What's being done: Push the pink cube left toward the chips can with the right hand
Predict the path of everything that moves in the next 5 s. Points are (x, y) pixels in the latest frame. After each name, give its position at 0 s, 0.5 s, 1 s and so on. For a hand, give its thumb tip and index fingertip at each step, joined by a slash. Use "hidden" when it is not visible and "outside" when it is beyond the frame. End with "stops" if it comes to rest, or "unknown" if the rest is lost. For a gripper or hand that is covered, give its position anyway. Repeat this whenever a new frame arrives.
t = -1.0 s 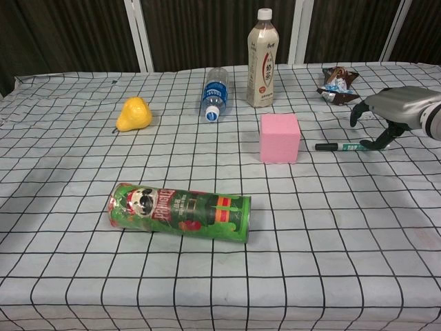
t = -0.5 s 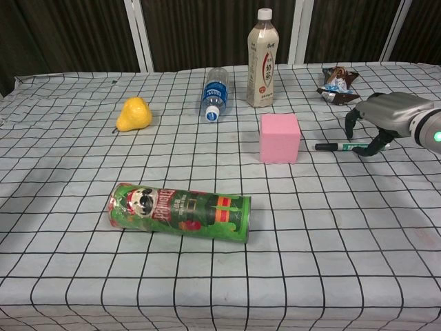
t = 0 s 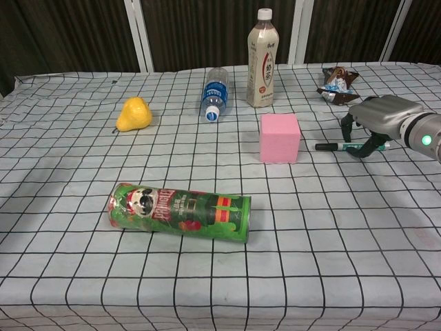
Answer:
pink cube: (280, 138) (280, 138) (280, 138) (278, 138) (269, 139) (254, 143) (213, 148) (170, 158) (148, 162) (144, 163) (144, 163)
green marker with black cap: (352, 147) (354, 148) (351, 148) (338, 141) (328, 138) (313, 140) (272, 144) (242, 148) (251, 137) (337, 147) (357, 160)
right robot hand: (347, 149)/(348, 141) (348, 151)/(351, 143) (344, 150)/(348, 142) (329, 145)/(334, 136) (321, 142)/(324, 133) (306, 145)/(309, 135) (263, 149)/(267, 139) (235, 154)/(239, 144) (245, 144)/(249, 133) (332, 153)/(335, 142) (369, 164)/(344, 129)

